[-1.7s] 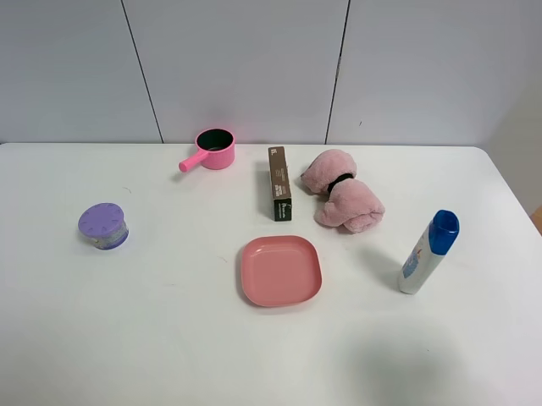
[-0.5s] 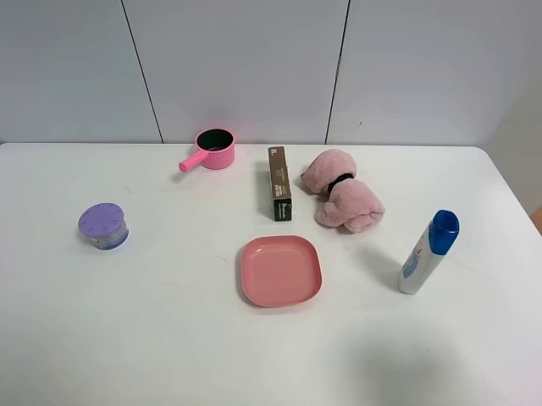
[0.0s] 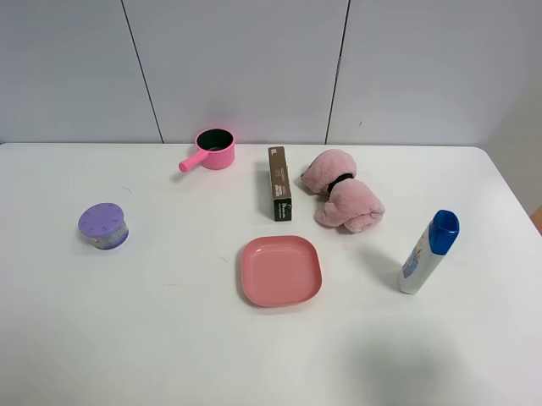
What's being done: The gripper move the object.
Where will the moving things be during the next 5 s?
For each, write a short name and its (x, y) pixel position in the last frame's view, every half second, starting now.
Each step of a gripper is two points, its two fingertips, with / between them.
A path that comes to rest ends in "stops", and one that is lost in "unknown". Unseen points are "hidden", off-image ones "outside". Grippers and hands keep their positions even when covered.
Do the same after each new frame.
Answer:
white shampoo bottle with blue cap: (428, 252) (428, 252) (428, 252) (428, 252) (428, 252) (428, 252) (428, 252) (426, 247) (424, 239) stops
black robot gripper: outside outside outside (506, 251)/(487, 230) (487, 272)/(475, 253) (477, 290)/(466, 269) (457, 294)/(447, 279) (439, 280)/(429, 267) (431, 271)/(422, 255) (414, 266)/(404, 247) (404, 257)/(397, 236)

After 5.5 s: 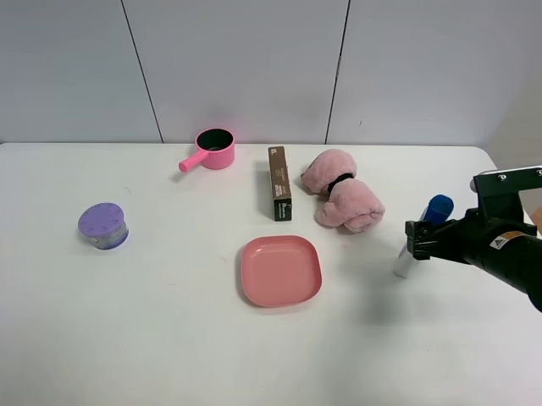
white shampoo bottle with blue cap: (423, 236) (424, 236) (428, 235) (433, 233) (438, 219) (435, 169) (354, 102) (246, 103) (207, 134) (190, 159) (175, 179)
black robot gripper: (409, 247)/(406, 228) (408, 253)/(406, 234) (406, 255)/(412, 238) (407, 255)/(420, 238) (409, 245)/(423, 226) (411, 190)/(423, 174) (335, 114)/(346, 100) (221, 106)/(238, 94) (176, 137)/(195, 125) (158, 171)/(177, 154) (144, 198)/(161, 178)

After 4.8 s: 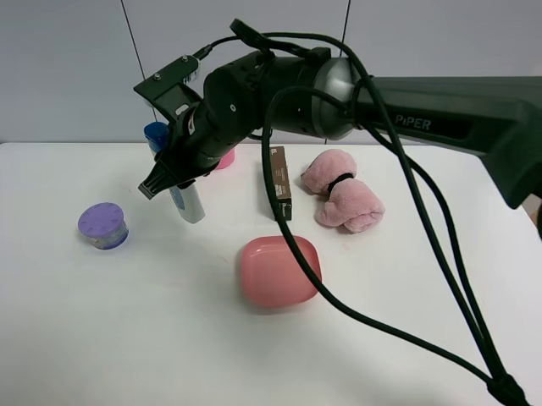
white shampoo bottle with blue cap: (174, 173) (175, 185) (169, 189) (168, 198) stops
black robot gripper: (143, 192)/(161, 172) (144, 204)/(161, 184) (141, 211)/(157, 189) (142, 222)/(157, 199) (141, 222)/(157, 199) (141, 222)/(152, 195) (140, 220)/(144, 198) (139, 215)/(142, 194) (116, 194)/(116, 167) (182, 89)/(181, 52) outside

